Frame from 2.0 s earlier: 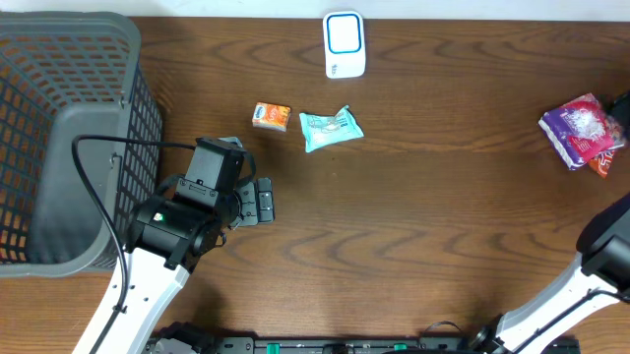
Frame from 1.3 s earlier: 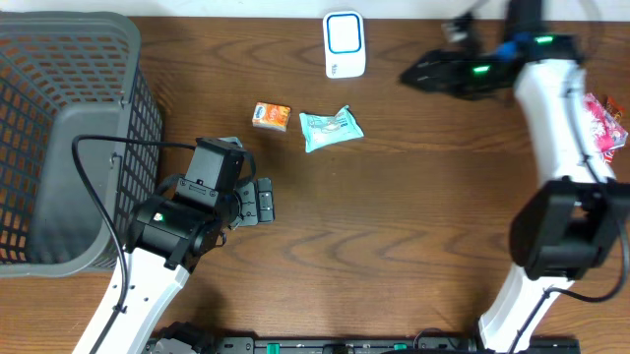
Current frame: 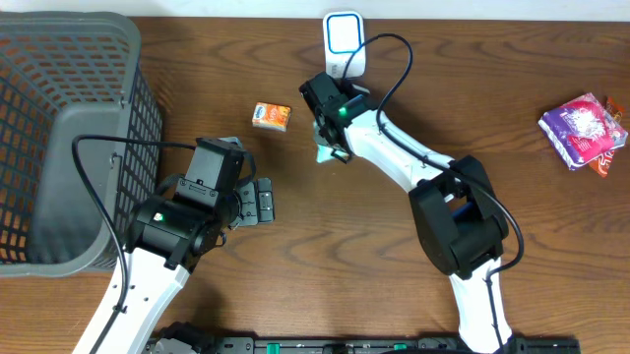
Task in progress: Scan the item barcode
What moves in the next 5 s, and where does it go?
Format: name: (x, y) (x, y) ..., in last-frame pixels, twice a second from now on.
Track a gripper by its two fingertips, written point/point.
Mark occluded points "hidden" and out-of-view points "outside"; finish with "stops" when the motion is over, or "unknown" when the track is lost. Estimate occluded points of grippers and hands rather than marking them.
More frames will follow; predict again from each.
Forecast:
teal wipes packet: (341, 136) (370, 149) (370, 150) (370, 151) (378, 154) (419, 165) (393, 154) (377, 155) (375, 156) (364, 128) (348, 62)
robot's right gripper: (334, 135)/(350, 140) (362, 125)/(391, 133) (358, 140)/(387, 155) (354, 146)/(372, 162) (379, 162)/(380, 163) (428, 168)/(430, 168) (381, 166)/(395, 163) (365, 173)/(400, 168) (374, 147)/(402, 153) (371, 154)/(372, 155) (349, 43)/(350, 44)

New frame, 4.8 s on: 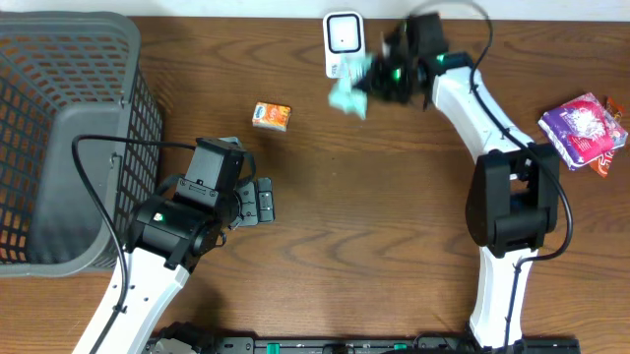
teal wipes packet: (350, 87) (345, 26) (382, 40) (466, 79) (536, 119) (542, 129) hidden (547, 130) stops
purple and pink packet: (582, 131) (582, 131) (582, 131) (583, 131) (592, 134) (603, 138) stops
red-orange snack bar: (606, 138) (606, 138) (606, 138) hidden hidden hidden (627, 137) stops
robot's right gripper: (355, 87)/(356, 87) (350, 26)/(351, 26) (359, 37)/(360, 38) (528, 87)/(529, 88) (534, 116)/(535, 117) (557, 118)/(574, 127) (478, 59)/(508, 77) (306, 75)/(337, 72) (249, 93)/(281, 86) (269, 136)/(295, 130) (274, 85)/(274, 85)

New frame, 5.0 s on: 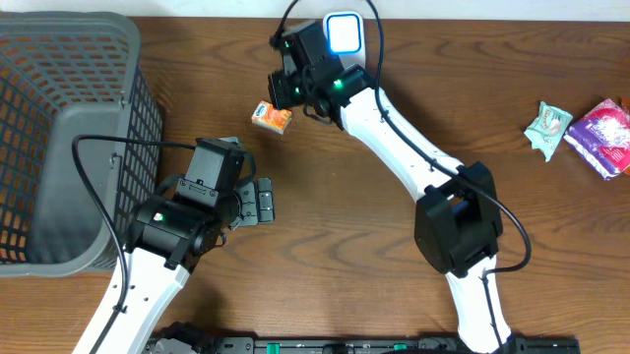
small orange tissue pack: (272, 117) (272, 119) (266, 140) (265, 146) (262, 147) (263, 142) (266, 136) (274, 139) (296, 156) (333, 167) (349, 172)
robot's right gripper: (274, 85)/(274, 85) (273, 103)/(273, 103) (285, 146)/(285, 146) (256, 125)/(284, 119) (262, 151)/(271, 149) (261, 149)/(261, 149) (275, 135)/(275, 135) (275, 135)/(275, 135) (317, 163)/(317, 163) (350, 171)/(357, 171) (365, 148)/(385, 148)

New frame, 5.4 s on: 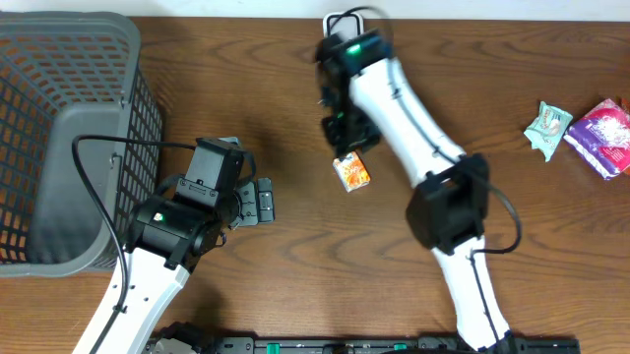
small orange tissue pack: (351, 172) (351, 172) (352, 172) (355, 159) (371, 149) (394, 163) (407, 172) (390, 171) (365, 184) (352, 191) (381, 130)
robot's right gripper: (341, 160)/(358, 154) (337, 179)/(351, 171) (348, 176)/(348, 175) (344, 164)/(344, 164) (377, 160)/(377, 160) (414, 161)/(429, 174) (403, 168)/(422, 175) (395, 174)/(395, 174) (369, 187)/(369, 187) (355, 192)/(355, 192) (386, 123)/(386, 123)

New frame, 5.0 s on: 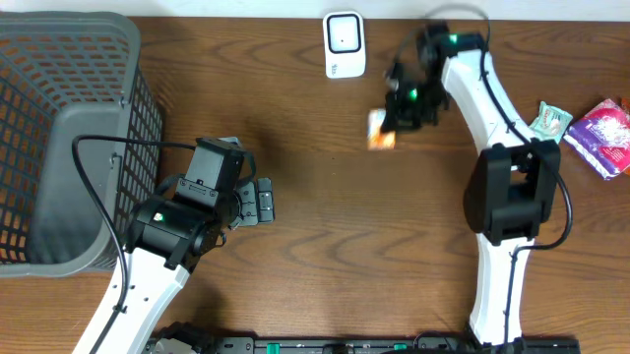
small orange tissue pack: (381, 130) hidden hidden hidden (562, 114) hidden (566, 84) stops
robot's right gripper: (386, 123)/(386, 123) (368, 26)/(368, 26) (352, 19)/(352, 19) (389, 42)/(390, 42) (567, 103)/(567, 103) (557, 117)/(589, 126) (576, 82)/(625, 102) (553, 88)/(608, 117) (471, 155)/(534, 160) (448, 222)/(500, 238) (442, 234)/(490, 257)

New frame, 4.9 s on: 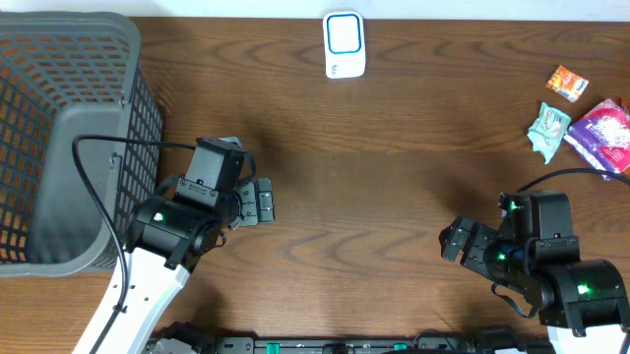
robot's right gripper: (442, 235)/(490, 257) (424, 207)/(469, 214) (425, 206)/(473, 190) (443, 200)/(494, 189) (451, 202)/(503, 198) (452, 202)/(506, 198) (445, 204)/(499, 197) (442, 205)/(496, 196) (442, 205)/(495, 196) (442, 205)/(495, 196) (446, 204)/(500, 197)

